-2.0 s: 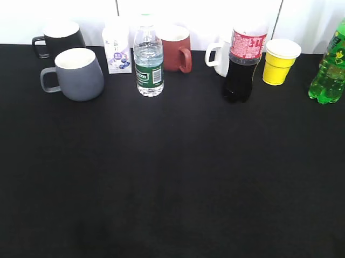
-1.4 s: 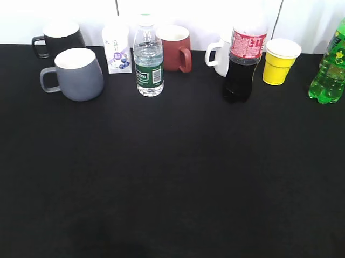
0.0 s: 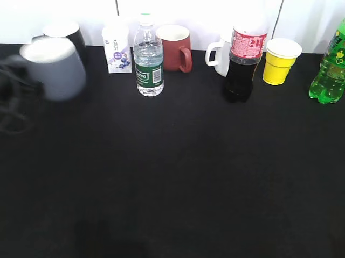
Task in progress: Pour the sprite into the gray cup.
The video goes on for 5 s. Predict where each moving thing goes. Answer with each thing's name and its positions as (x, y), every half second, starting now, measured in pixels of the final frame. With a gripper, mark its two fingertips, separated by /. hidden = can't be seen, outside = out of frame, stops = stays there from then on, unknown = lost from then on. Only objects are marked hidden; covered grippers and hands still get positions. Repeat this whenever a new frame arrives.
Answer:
gray mug: (53, 69) (94, 80) (94, 77) (100, 85) (130, 113) (126, 125) (125, 132) (128, 137) (128, 139) (122, 113) (75, 70)
green Sprite bottle: (333, 64) (333, 64) (333, 64) (330, 64) (261, 61) (224, 72) (209, 74) (212, 70) (212, 66) (235, 41) (244, 40)
robot's left gripper: (24, 66)/(28, 66) (68, 67)/(71, 68) (67, 63)/(71, 64) (72, 70)/(76, 71) (112, 89)/(115, 91) (105, 104)/(108, 106) (103, 102)/(106, 104) (110, 106)/(113, 108) (110, 107)/(113, 110) (100, 92)/(104, 94) (36, 65)/(40, 65)
robot's right gripper: outside outside (329, 72)/outside (325, 68)/outside (234, 96)/(254, 81) (223, 87)/(230, 64) (227, 70)/(229, 46) (229, 63)/(230, 40) (229, 60)/(231, 36) (220, 59)/(240, 42) (217, 53)/(239, 45)

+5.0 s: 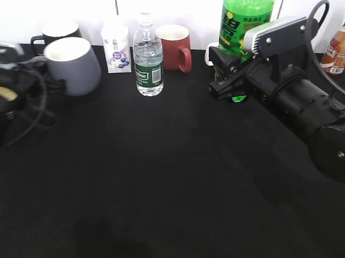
green Sprite bottle: (244, 40) (244, 40) (247, 44) (318, 63) (331, 62) (329, 59) stops
robot's left gripper: (41, 64)/(44, 64) (50, 67)/(54, 68) (26, 81)/(39, 82) (49, 66)/(64, 69) (49, 67)/(64, 69) (49, 69)/(64, 72) (1, 135)/(23, 142) outside stops
robot's right gripper: (217, 53)/(239, 45) (217, 52)/(239, 44) (218, 54)/(240, 48) outside (314, 66)/(334, 64) (320, 90)/outside outside outside stops

